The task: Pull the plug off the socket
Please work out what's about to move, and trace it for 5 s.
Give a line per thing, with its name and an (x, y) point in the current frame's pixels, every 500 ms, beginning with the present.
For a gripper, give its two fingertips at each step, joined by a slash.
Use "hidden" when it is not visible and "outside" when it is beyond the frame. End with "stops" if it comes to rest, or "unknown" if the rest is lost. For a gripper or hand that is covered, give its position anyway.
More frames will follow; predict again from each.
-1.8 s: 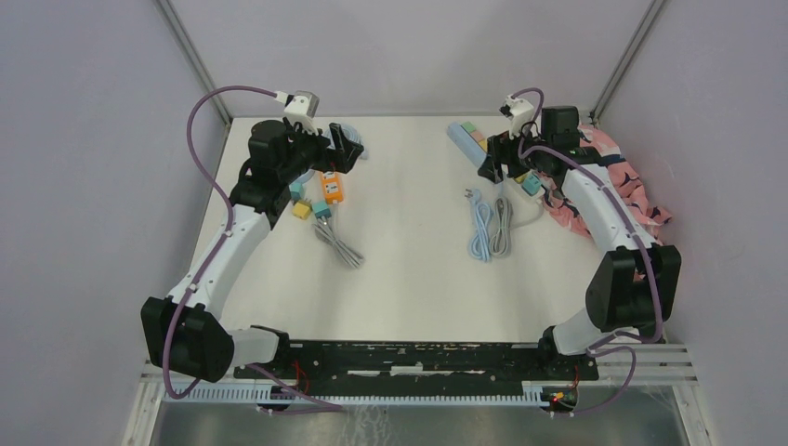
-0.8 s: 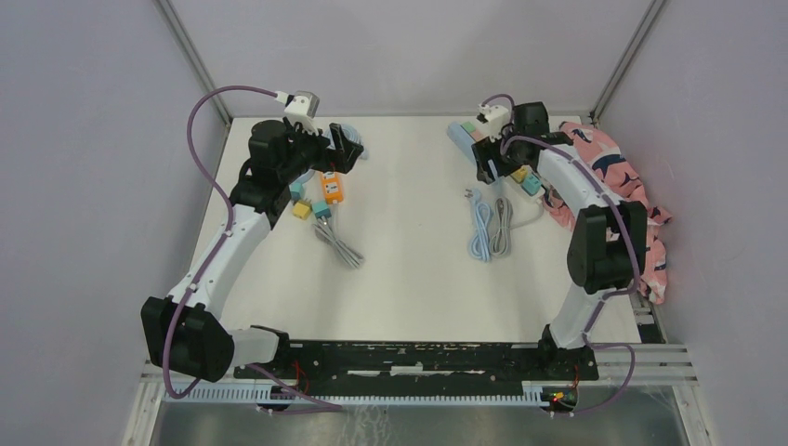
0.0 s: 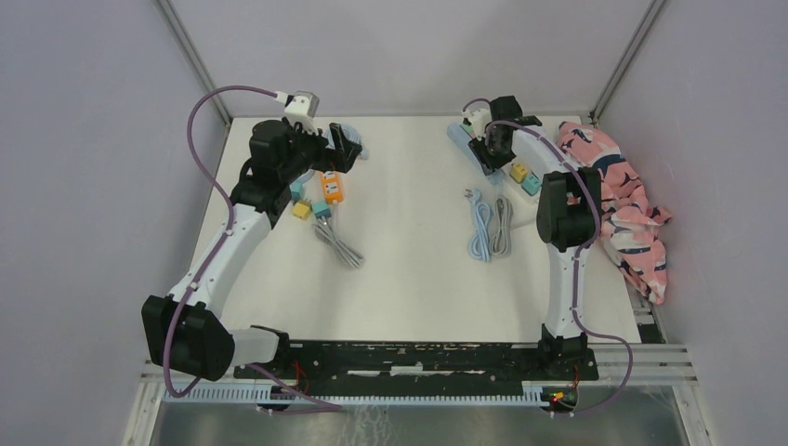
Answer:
light blue power strip: (477, 153) (473, 154) (430, 192) (405, 228) (406, 241) (405, 244) (408, 246) (418, 244) (419, 245) (420, 249) (426, 252)
green cube plug: hidden hidden hidden (430, 216) (427, 220) (425, 221) (427, 222) (433, 222) (433, 223) (433, 226) (440, 231)
yellow cube plug: hidden hidden hidden (412, 213) (411, 224) (409, 225) (411, 226) (417, 226) (419, 228) (419, 231) (425, 238)
pink cube plug: hidden (469, 137) (424, 177) (396, 214) (395, 228) (394, 230) (396, 232) (402, 231) (404, 233) (405, 237) (411, 245)
green cube plug: (467, 128) (461, 128) (411, 173) (380, 216) (379, 231) (379, 237) (381, 240) (387, 237) (389, 238) (391, 244) (397, 251)
bundled light blue cord: (480, 227) (480, 227) (473, 253) (474, 276) (479, 281) (484, 282) (485, 282) (483, 278) (484, 277) (491, 271) (512, 262)
robot's left gripper: (329, 140)/(360, 147) (329, 140)/(360, 147) (322, 138)/(354, 144) (325, 139)/(356, 146) (360, 192)/(381, 197) (370, 232)/(386, 233) (380, 237)/(387, 238) (386, 231)/(393, 235) (386, 234)/(393, 239) (387, 242)/(394, 249) (395, 249)/(400, 257)
robot's right gripper: (486, 173)/(497, 165) (487, 173)/(493, 169) (445, 198)/(448, 191) (450, 230)/(449, 222) (448, 235)/(446, 227) (446, 234)/(444, 227) (448, 234)/(446, 226) (467, 225)/(469, 192) (482, 282)/(489, 258) (493, 277)/(495, 273) (528, 262)/(533, 239)

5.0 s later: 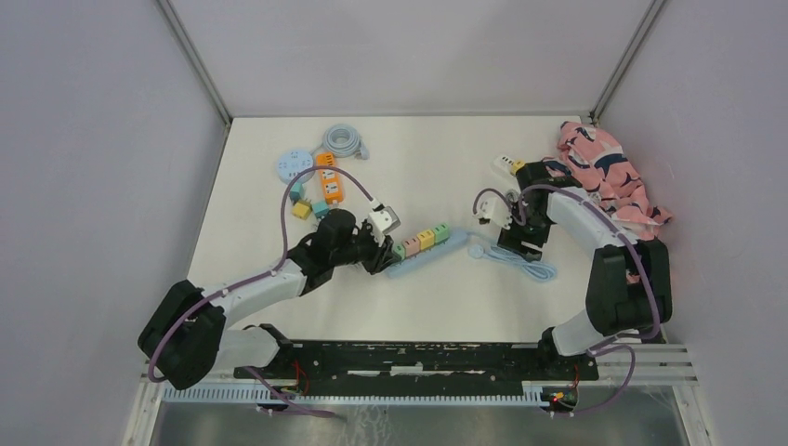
light blue power strip: (426, 253) (426, 259) (427, 265) (428, 266) (428, 271) stops
green cube plug: (441, 232) (440, 238) (439, 244) (439, 247) (440, 256) stops
yellow cube plug: (426, 239) (425, 246) (425, 251) (425, 253) (426, 259) stops
pink cube plug: (411, 245) (410, 253) (410, 258) (409, 260) (409, 263) (406, 264) (406, 266) hidden (408, 265) stops
green cube plug: (398, 251) (397, 260) (396, 265) (395, 266) (393, 268) (390, 269) hidden hidden hidden hidden hidden
bundled light blue cord: (513, 261) (516, 262) (516, 262) (515, 262) (526, 268) stops
robot's left gripper: (396, 250)/(401, 258) (395, 261)/(400, 269) (395, 264)/(399, 273) (392, 261)/(399, 271) (375, 233)/(398, 259) (389, 253)/(405, 281) (413, 255)/(426, 286) (414, 252)/(424, 277) (412, 262)/(415, 272) stops
robot's right gripper: (527, 260)/(533, 235) (476, 256)/(468, 221) (446, 249)/(435, 227) (442, 248)/(438, 240) (446, 259)/(444, 250) stops

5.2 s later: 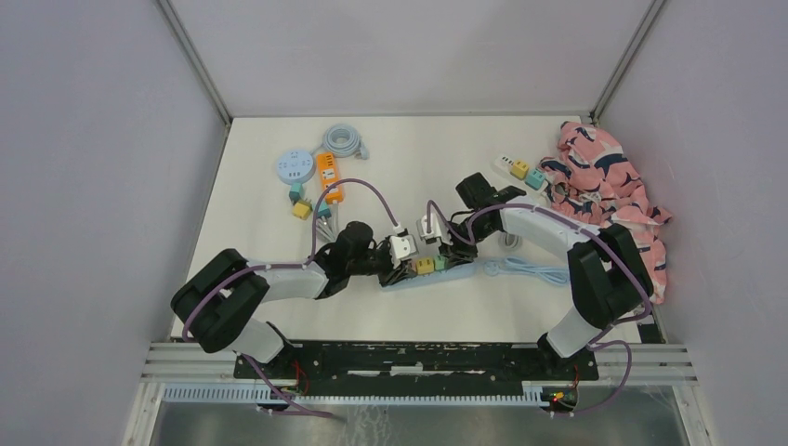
green cube plug: (441, 262) (440, 262) (440, 262) (441, 260) (440, 259) (442, 252) (441, 246) (433, 240) (424, 230) (424, 229) hidden
robot's left gripper: (413, 263)/(415, 272) (414, 262)/(417, 271) (413, 263)/(415, 273) (413, 264)/(416, 274) (414, 262)/(417, 272) (412, 263)/(415, 273) (405, 249)/(415, 274) (385, 229)/(407, 253) (390, 224)/(418, 233) (405, 231)/(434, 240) (418, 230)/(433, 236)
robot's right gripper: (445, 267)/(442, 258) (447, 263)/(445, 254) (443, 263)/(442, 254) (441, 266)/(440, 258) (446, 262)/(444, 253) (442, 261)/(441, 252) (443, 251)/(442, 243) (433, 242)/(434, 237) (423, 231)/(427, 232) stops

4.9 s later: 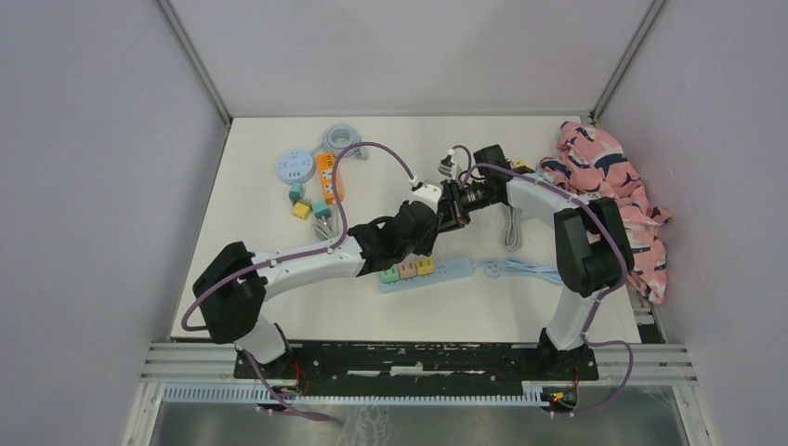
robot's left gripper: (418, 230)/(432, 236) (403, 235)/(418, 240) (338, 223)/(353, 221) (307, 213)/(320, 204) (309, 197)/(321, 188) (305, 205)/(326, 191) (308, 210)/(332, 193) (356, 214)/(374, 214) (384, 246)/(403, 272) (385, 254)/(401, 281) (395, 259)/(406, 279)
robot's right gripper: (424, 231)/(427, 233) (424, 229)/(431, 232) (427, 228)/(434, 231) (428, 228)/(435, 231) (429, 228)/(436, 231) (430, 228)/(436, 231) (432, 229)/(438, 229) (439, 233)/(442, 224) (453, 264)/(448, 235) (436, 273)/(430, 249) (428, 276)/(424, 260)

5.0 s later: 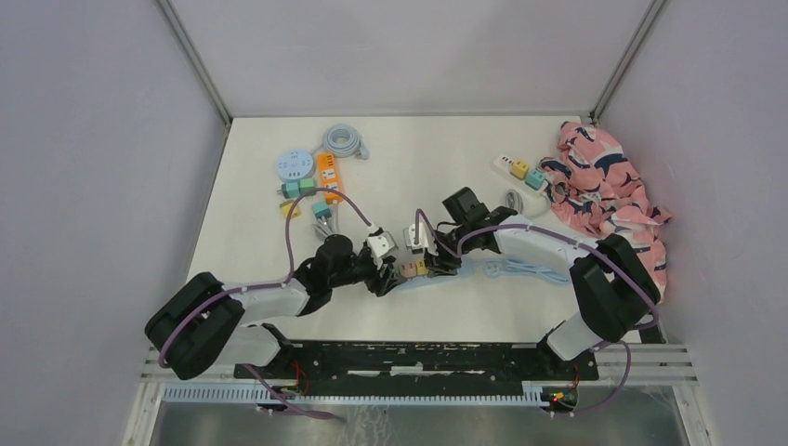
yellow cube plug: (422, 267) (423, 267) (424, 268) (427, 268) (431, 266) (433, 264) (434, 263) (434, 263) (435, 263) (435, 253) (438, 248)
robot's left gripper: (396, 260)/(406, 279) (404, 265)/(409, 274) (406, 266)/(410, 276) (410, 266)/(413, 276) (411, 265)/(414, 275) (413, 266)/(416, 275) (415, 264)/(417, 274) (416, 263)/(418, 273) (416, 265)/(419, 275) (416, 264)/(418, 273) (408, 257)/(419, 278)
robot's right gripper: (428, 276)/(424, 260) (426, 271)/(424, 262) (426, 272)/(425, 263) (432, 272)/(429, 263) (434, 268)/(433, 259) (433, 271)/(431, 262) (437, 270)/(434, 261) (437, 263)/(436, 255) (435, 270)/(433, 261) (434, 259)/(433, 251) (439, 252)/(438, 244)

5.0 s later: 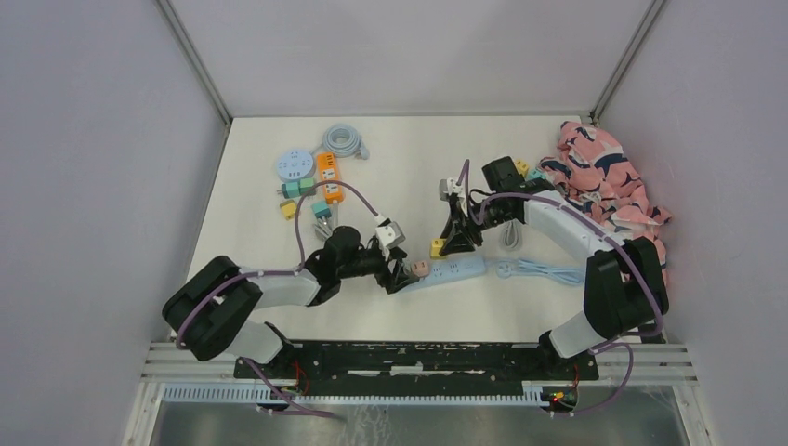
yellow cube plug: (438, 248) (437, 242) (436, 235) (434, 229) (433, 229) (433, 229) (433, 229) hidden hidden hidden hidden
robot's left gripper: (408, 256)/(419, 278) (389, 234)/(408, 259) (382, 234)/(403, 249) (379, 237)/(402, 242) (380, 236)/(405, 235) (393, 237)/(424, 239) (406, 239)/(437, 244) (425, 229)/(447, 232) (426, 230)/(442, 233) (396, 236)/(412, 239) (348, 232)/(364, 231)
robot's right gripper: (439, 252)/(438, 244) (438, 243)/(437, 237) (436, 229)/(437, 224) stops

